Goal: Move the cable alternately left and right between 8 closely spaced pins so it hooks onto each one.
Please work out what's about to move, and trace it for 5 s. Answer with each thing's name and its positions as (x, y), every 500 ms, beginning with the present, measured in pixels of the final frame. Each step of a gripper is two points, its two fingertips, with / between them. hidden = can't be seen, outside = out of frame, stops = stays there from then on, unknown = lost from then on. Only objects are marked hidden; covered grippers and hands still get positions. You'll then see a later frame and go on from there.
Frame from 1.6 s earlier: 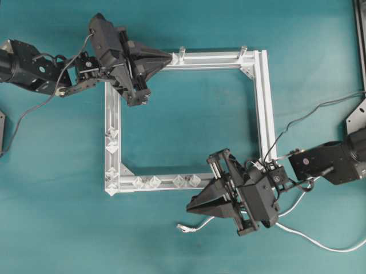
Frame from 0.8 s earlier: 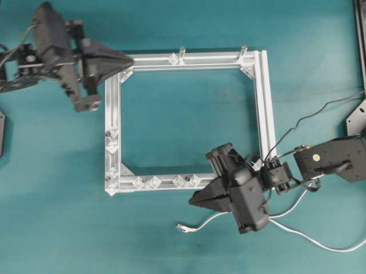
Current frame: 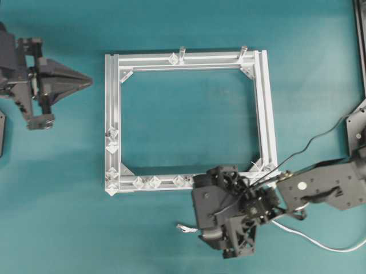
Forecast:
white cable: (283, 226) (283, 226) (283, 226) (284, 226) (286, 228) (288, 230) (299, 231) (308, 234) (310, 230) (314, 224) (309, 222)
left gripper: (92, 80)/(92, 82) (75, 85)/(75, 87) (59, 89)/(59, 92) (52, 92)/(52, 94) (52, 94)/(52, 96) (53, 96)/(53, 98) stops
right gripper: (209, 210)/(214, 229) (206, 214)/(210, 231) (203, 218)/(206, 233) (202, 223)/(204, 230) (206, 222)/(207, 228) (209, 222)/(210, 226) (226, 216)/(225, 220) (243, 214)/(242, 218) (258, 205)/(256, 208) (266, 190)/(264, 193) (263, 179)/(261, 183)

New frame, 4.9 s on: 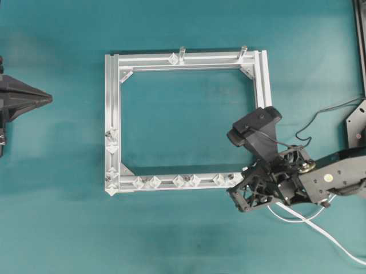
white cable: (310, 222) (307, 221) (304, 219) (299, 219) (293, 219) stops
right gripper: (264, 182)/(262, 185) (260, 171)/(258, 174) (256, 160)/(253, 163) (245, 150)/(243, 153) (230, 141)/(228, 145) (221, 146)/(219, 150) (215, 158)/(214, 161) (220, 175)/(219, 179) (221, 181)/(220, 184) (223, 195)/(222, 199) (225, 210)/(224, 213)

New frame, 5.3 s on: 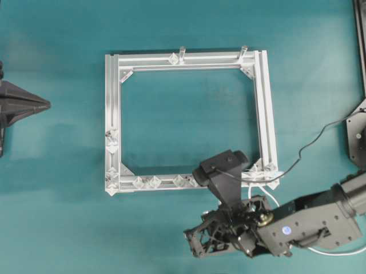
white cable: (292, 220) (289, 218) (286, 217) (288, 215) (290, 213) (291, 213) (289, 214) (289, 214) (287, 213) (284, 210) (279, 207)
right gripper: (226, 219)/(225, 223) (214, 221)/(213, 224) (202, 222)/(201, 226) (190, 217)/(188, 220) (181, 205)/(180, 208) (179, 188)/(178, 192) (178, 176)/(177, 180) (178, 175)/(177, 178) (176, 164)/(174, 167) (171, 144)/(170, 147) (161, 136)/(160, 140)

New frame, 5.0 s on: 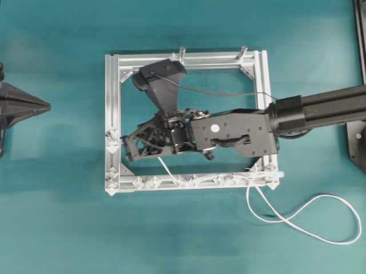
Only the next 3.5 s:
white cable: (279, 207) (273, 203) (273, 204) (274, 205) (271, 205) (270, 205) (265, 203) (259, 202)
right gripper: (161, 136)/(160, 140) (142, 139)/(141, 142) (142, 155)/(141, 159) (143, 171)/(142, 175) (142, 181)/(141, 184) (142, 184)/(141, 187) (140, 194)/(139, 198) (138, 205)/(137, 209)

